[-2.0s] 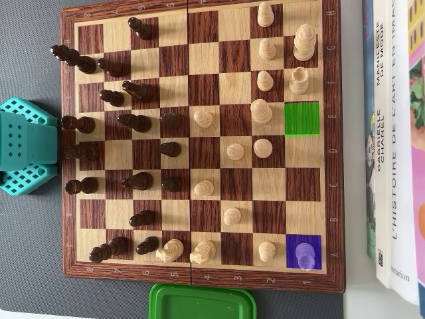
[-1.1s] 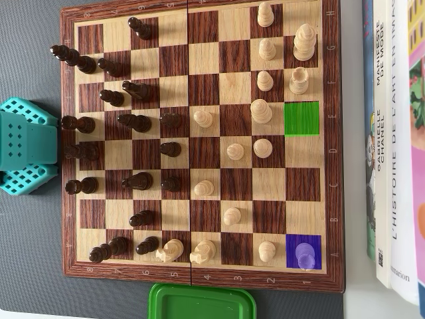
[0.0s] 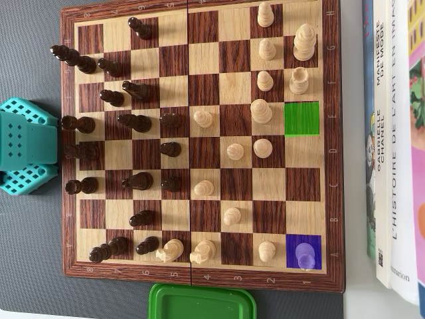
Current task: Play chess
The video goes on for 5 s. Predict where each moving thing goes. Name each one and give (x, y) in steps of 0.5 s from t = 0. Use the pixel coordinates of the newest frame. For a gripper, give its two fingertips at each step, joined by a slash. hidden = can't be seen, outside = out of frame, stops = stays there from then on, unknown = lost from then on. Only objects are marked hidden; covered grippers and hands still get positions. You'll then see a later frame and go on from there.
gripper: outside outside outside outside outside outside outside outside (86, 128)/(80, 163) (160, 135)/(158, 166) (226, 192)/(225, 215)

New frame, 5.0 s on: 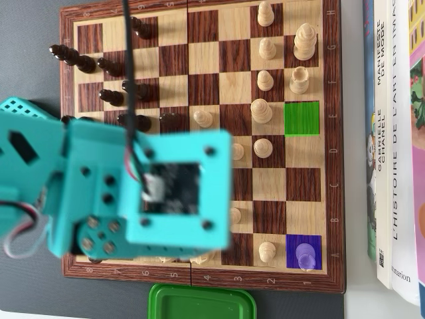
gripper: (226, 192)/(225, 215) (233, 225)/(231, 246) (261, 235)/(259, 256) (288, 240)/(287, 260) (304, 241)/(303, 261) (309, 248)/(307, 267) (308, 247)/(306, 266) (309, 245)/(308, 263) (315, 248)/(313, 267) (318, 250)/(316, 269) (318, 250)/(316, 266)

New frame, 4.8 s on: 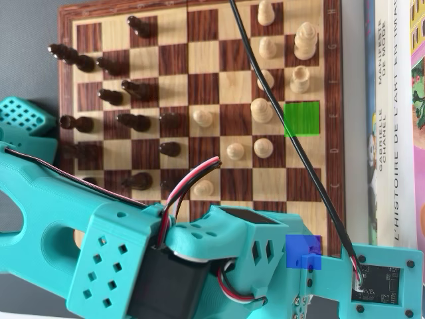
gripper: (318, 250)/(316, 269) (316, 253)/(316, 260) (316, 253)/(316, 260) (305, 239)/(305, 246) (292, 188)/(292, 195) (296, 134)/(296, 141) (294, 99)/(294, 106) (298, 100)/(298, 107) (309, 100)/(310, 107) stops

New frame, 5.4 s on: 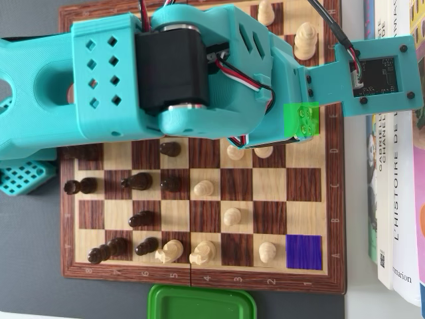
gripper: (310, 103)/(310, 109) (310, 103)/(311, 109) (314, 105)/(314, 111) (312, 106)/(314, 121) (316, 102)/(319, 127) (309, 96)/(312, 122) (283, 88)/(286, 117) (260, 113)/(260, 147) (255, 113)/(254, 155) (170, 89)/(168, 150) (20, 89)/(17, 149)

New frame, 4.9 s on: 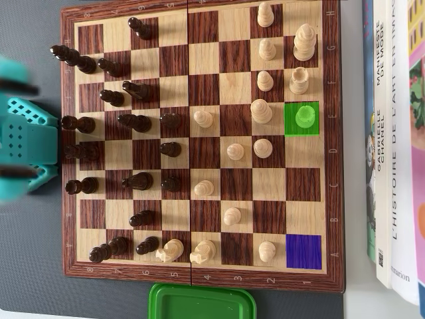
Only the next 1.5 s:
gripper: (39, 86)/(37, 147) outside outside outside

